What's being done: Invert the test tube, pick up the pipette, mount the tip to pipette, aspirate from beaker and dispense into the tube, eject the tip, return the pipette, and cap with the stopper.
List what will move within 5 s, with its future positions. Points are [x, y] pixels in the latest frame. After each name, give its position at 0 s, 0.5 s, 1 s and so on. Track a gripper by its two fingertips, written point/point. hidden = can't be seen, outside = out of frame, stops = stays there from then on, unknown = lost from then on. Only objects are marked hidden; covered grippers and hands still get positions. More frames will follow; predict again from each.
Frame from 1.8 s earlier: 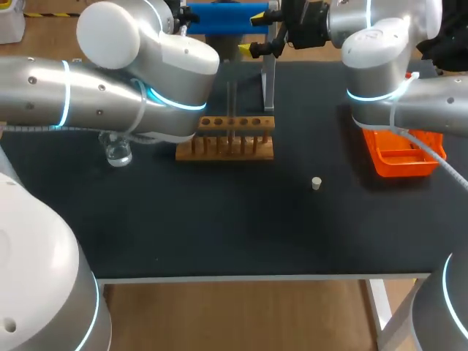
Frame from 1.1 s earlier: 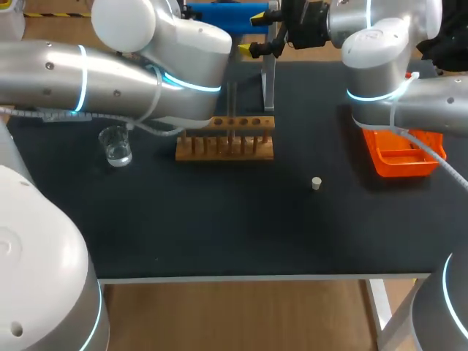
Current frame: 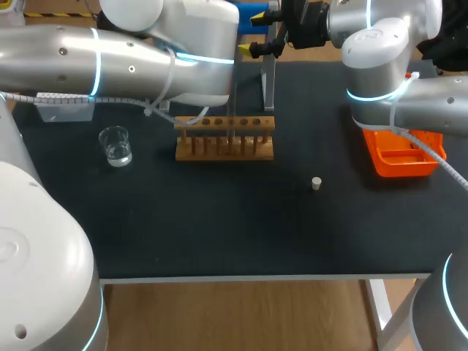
robot's left gripper: [175, 14]/[184, 15] [176, 17]/[185, 17] [166, 11]/[197, 11] outside outside/[211, 6] [191, 14]/[215, 36] [200, 48]/[212, 71] [212, 60]/[218, 84] [224, 71]/[230, 96] [233, 76]/[239, 101] [237, 81]/[243, 105]

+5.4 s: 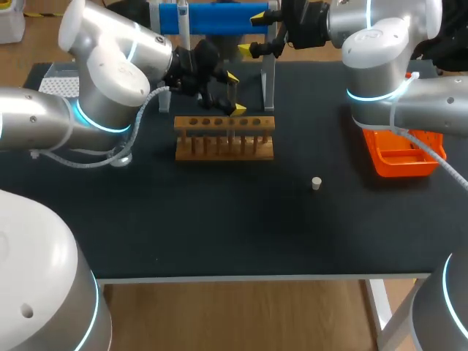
robot's right gripper: [238, 48]/[248, 24] [238, 48]/[248, 24] [238, 48]/[248, 24] [238, 48]/[248, 24] [238, 48]/[248, 24] [259, 61]/[270, 35] [304, 95]/[316, 70] [338, 139]/[351, 112] [343, 178]/[356, 151] [330, 194]/[343, 167] [319, 198]/[333, 173]

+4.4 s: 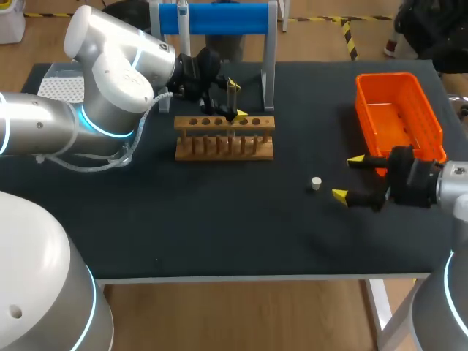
robot's right gripper: [332, 191]/[345, 164] [321, 197]/[335, 172] [314, 197]/[329, 174] [310, 196]/[325, 174] [306, 194]/[322, 173] [307, 188]/[318, 174] [308, 186]/[317, 174] stops

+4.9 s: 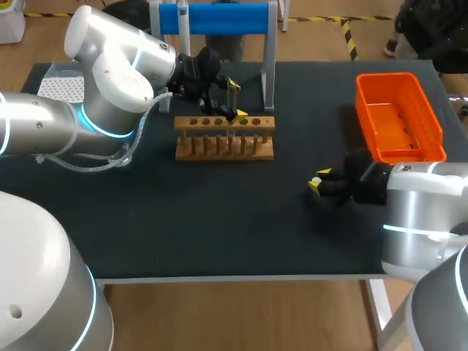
small white stopper: [317, 183] [316, 182] [315, 180] [313, 165] [310, 132] [300, 96] [283, 77] [266, 70] [252, 67] [242, 67] [238, 69]
robot's right gripper: [309, 185]/[315, 177] [310, 183]/[314, 178] [310, 182]/[313, 178] [305, 173]/[308, 169] [305, 131]/[308, 126] [294, 93]/[296, 87] [276, 79]/[278, 74] [258, 73]/[259, 67] [245, 70]/[246, 65] [236, 71]/[236, 66] [232, 72]/[232, 67]

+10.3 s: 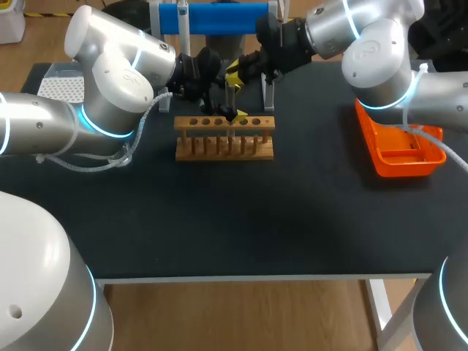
robot's right gripper: [225, 80]/[225, 75] [224, 81]/[225, 76] [225, 82]/[225, 77] [224, 80]/[225, 75] [224, 79]/[224, 74] [223, 78]/[224, 73] [223, 78]/[224, 73] [224, 83]/[225, 78] [225, 86]/[226, 81] [227, 89]/[230, 69] [238, 83]/[239, 61]

